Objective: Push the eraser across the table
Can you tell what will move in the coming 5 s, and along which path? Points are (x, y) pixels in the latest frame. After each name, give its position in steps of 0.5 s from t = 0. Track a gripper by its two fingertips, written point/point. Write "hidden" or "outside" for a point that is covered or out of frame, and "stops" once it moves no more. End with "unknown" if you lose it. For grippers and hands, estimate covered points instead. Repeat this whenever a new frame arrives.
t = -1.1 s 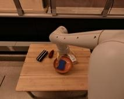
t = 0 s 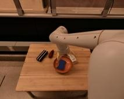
black eraser with white stripes: (42, 56) (42, 56) (42, 56) (42, 56) (42, 56) (42, 56) (42, 56) (42, 55) (41, 55) (41, 54) (38, 53)
robot's right gripper: (59, 60)/(73, 56) (59, 60)/(73, 56) (61, 60)/(72, 57) (60, 59)/(63, 58) (55, 58)/(55, 57) (55, 57)/(55, 56) (50, 56)/(51, 56) (47, 57)/(48, 57) (45, 59)/(45, 58) (44, 59)/(45, 58) (39, 53)/(39, 52)

